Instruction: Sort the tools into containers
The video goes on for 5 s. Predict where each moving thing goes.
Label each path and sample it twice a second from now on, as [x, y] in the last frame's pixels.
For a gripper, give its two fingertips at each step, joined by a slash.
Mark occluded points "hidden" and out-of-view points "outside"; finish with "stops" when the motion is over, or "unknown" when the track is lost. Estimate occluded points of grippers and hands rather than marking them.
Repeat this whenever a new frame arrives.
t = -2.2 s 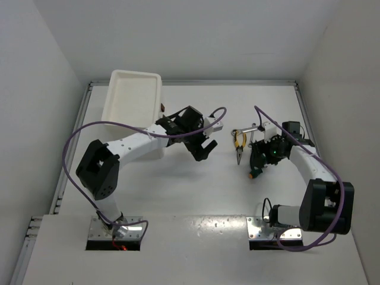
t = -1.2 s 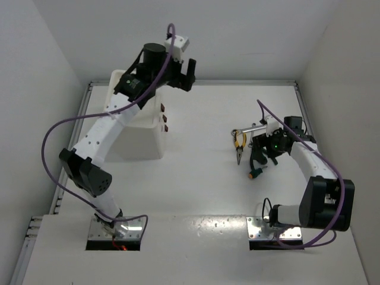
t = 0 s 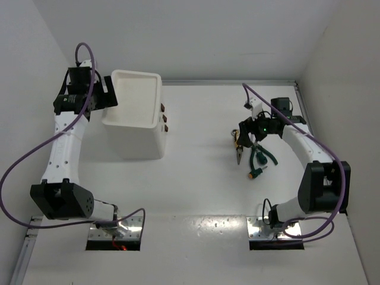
white drawer with brown handle: [148, 129] [148, 129] [148, 129] [148, 129] [148, 129] [148, 129] [149, 129] [149, 129] [156, 130] [170, 131] [178, 131]
robot's left gripper: [92, 103]/[113, 100] [98, 110]/[117, 107] [108, 107]/[111, 106] [110, 106]/[112, 106] [111, 106]/[113, 106] [112, 105]/[115, 105] [114, 104]/[116, 104] stops
robot's right gripper: [237, 142]/[250, 133] [237, 143]/[250, 133] [236, 142]/[248, 133] [218, 134]/[223, 126] [189, 136]/[190, 127] [175, 134]/[177, 126] [165, 133]/[166, 125] [166, 132]/[167, 127] [171, 131]/[171, 131] [191, 131]/[191, 130] [201, 133]/[203, 126]

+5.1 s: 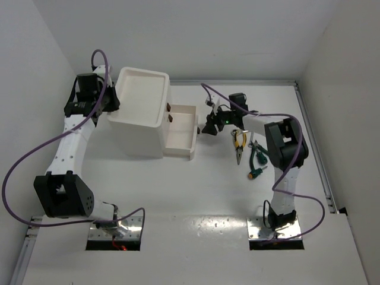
green-handled cutting pliers: [261, 154] [261, 154] [261, 154] [261, 154] [261, 152] [255, 132] [220, 114] [201, 113] [187, 117] [182, 119] [181, 121]
green screwdriver with orange cap: [257, 173] [257, 173] [257, 173] [257, 173] [258, 174] [263, 180] [268, 183] [270, 184] hidden hidden [270, 184]
robot's right gripper: [202, 131]/[206, 124] [239, 119]/[245, 115] [272, 149]/[278, 146] [275, 163]/[281, 160] [274, 162]/[277, 161] [273, 135]/[274, 134] [235, 116]/[237, 116] [215, 122]/[216, 122] [198, 125]/[199, 125] [196, 128]/[197, 128] [190, 129]/[192, 129]

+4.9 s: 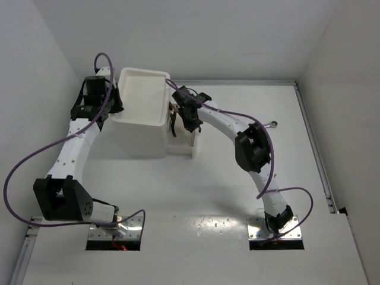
white drawer cabinet: [142, 112] [142, 112] [142, 112] [143, 112] [143, 112] [143, 112] [143, 112] [145, 111] [147, 111] [148, 110] [151, 110]
white drawer with brown handle: [180, 130] [180, 130] [180, 130] [180, 130] [180, 130] [179, 129] [176, 129] [165, 128] [158, 127] [159, 126] [161, 126]
white drawer with brown handle: [153, 118] [153, 118] [153, 118] [153, 118] [153, 117] [153, 117] [154, 117] [155, 117] [156, 116] [157, 116] [160, 116]
green-handled cutting pliers: [181, 121] [179, 126] [177, 130] [176, 131] [176, 131] [175, 131] [173, 131] [166, 131] hidden hidden hidden
robot's left gripper: [119, 104]/[123, 103] [119, 104]/[123, 103] [119, 104]/[123, 103] [119, 104]/[123, 103] [119, 104]/[123, 103] [120, 103]/[123, 103] [121, 103]/[125, 103] [122, 102]/[126, 102] [124, 102]/[128, 102] [126, 101]/[129, 101] [128, 100]/[131, 100]
robot's right gripper: [191, 129]/[192, 129] [189, 135]/[190, 134] [181, 139]/[188, 138] [184, 130]/[188, 129] [211, 122]/[211, 122] [205, 134]/[205, 134] [195, 130]/[195, 130] [183, 132]/[183, 132] [175, 131]/[177, 132] [204, 107]/[209, 108] [198, 123]/[200, 115]

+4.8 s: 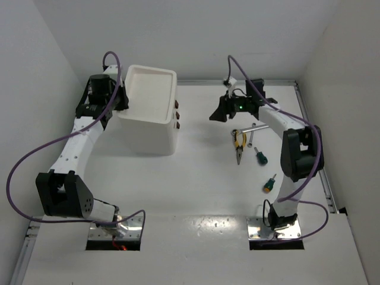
white drawer with brown handle: [159, 116] [163, 116] [164, 116] [164, 116] [167, 117] [181, 119] [189, 120] [191, 116] [189, 112] stops
robot's right gripper: [209, 118]/[214, 113] [190, 124]/[191, 116] [182, 121]/[183, 113] [181, 119]/[182, 117] [184, 119]/[184, 119] [201, 121]/[201, 121] [212, 122]/[212, 122] [218, 127]/[221, 120] [242, 128]/[248, 124] [260, 156]/[268, 152] [259, 163]/[268, 159]

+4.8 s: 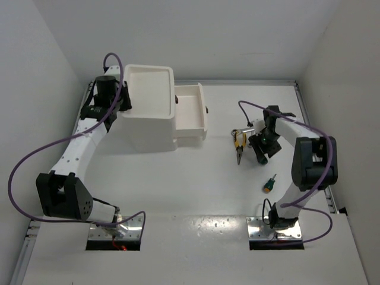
stubby green screwdriver: [261, 157] [261, 157] [260, 143] [219, 97] [193, 107] [181, 107] [188, 104] [191, 102] stops
robot's left gripper: [125, 100]/[131, 100] [125, 102]/[138, 101] [123, 101]/[138, 101] [115, 86]/[137, 85] [92, 84]/[115, 80] [89, 93]/[112, 88] [88, 86]/[113, 84] [110, 89]/[134, 93] [105, 92]/[129, 95] [105, 96]/[129, 97] [107, 98]/[130, 100]
robot's right gripper: [260, 161]/[269, 157] [259, 161]/[267, 157] [257, 154]/[263, 153] [220, 95]/[225, 93] [190, 107]/[194, 105] [198, 104]/[207, 101] [257, 157]/[267, 153] [273, 186]/[284, 182] [272, 186]/[283, 184] [272, 166]/[282, 166] [264, 177]/[278, 183]

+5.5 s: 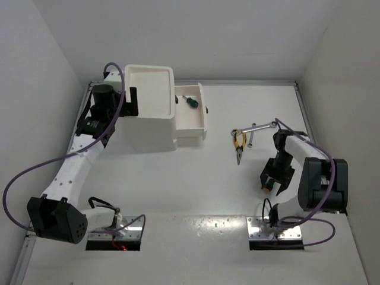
green screwdriver with orange cap: [270, 184] [270, 181] [269, 173] [239, 143] [208, 113] [188, 101] [179, 104] [182, 105] [185, 105] stops
robot's left gripper: [112, 100]/[135, 102] [114, 102]/[136, 103] [116, 103]/[138, 104] [116, 101]/[138, 102] [115, 92]/[137, 92] [114, 93]/[137, 92] [114, 88]/[134, 87] [125, 97]/[129, 96] stops
robot's right gripper: [264, 189]/[277, 195] [261, 187]/[269, 192] [263, 178]/[270, 181] [224, 113]/[230, 113] [191, 106]/[195, 106] [182, 105]/[191, 103] [195, 94]/[205, 92] [234, 96]/[244, 97] [218, 113]/[225, 112] [206, 120]/[212, 119] [200, 121]/[206, 120]

